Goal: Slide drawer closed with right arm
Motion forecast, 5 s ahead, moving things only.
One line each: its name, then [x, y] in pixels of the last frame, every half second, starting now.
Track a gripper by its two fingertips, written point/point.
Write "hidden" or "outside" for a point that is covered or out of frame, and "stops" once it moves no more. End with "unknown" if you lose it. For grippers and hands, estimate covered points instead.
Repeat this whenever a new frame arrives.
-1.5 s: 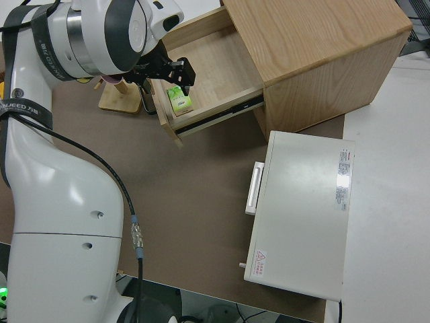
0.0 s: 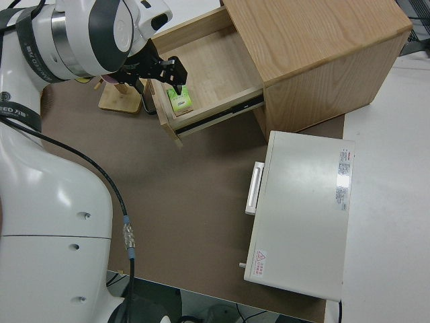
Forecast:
wooden drawer with black handle: [202, 75] [202, 75] [202, 75] [202, 75] [202, 75] [202, 75] [202, 75] [202, 75] [202, 75] [209, 73] [216, 70]
small green packet: [179, 98] [179, 98] [179, 98] [179, 98] [179, 98] [179, 98] [179, 98] [179, 98] [179, 98] [187, 96] [194, 93]
black robot gripper: [177, 94]/[180, 93] [171, 95]/[174, 94] [165, 96]/[168, 94] [153, 97]/[156, 96] [118, 102]/[120, 99] [82, 107]/[84, 103] [87, 116]/[90, 113] [104, 124]/[108, 120] [125, 117]/[129, 114] [142, 112]/[146, 108] [159, 106]/[163, 103]

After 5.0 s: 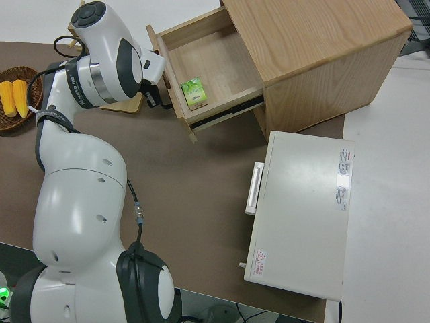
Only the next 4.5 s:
wooden drawer with black handle: [216, 70] [236, 62] [256, 53] [275, 46] [283, 42] [290, 39] stops
small green packet: [194, 93] [214, 85] [234, 77] [252, 70] hidden hidden hidden hidden hidden hidden
black robot gripper: [159, 106]/[163, 103] [180, 99]/[183, 96] [201, 93]/[204, 89] [221, 86]/[224, 83] [229, 85]/[232, 82] [229, 85]/[233, 82] [201, 92]/[204, 90] [173, 99]/[176, 98] [165, 103]/[169, 103] [171, 104]/[175, 104]

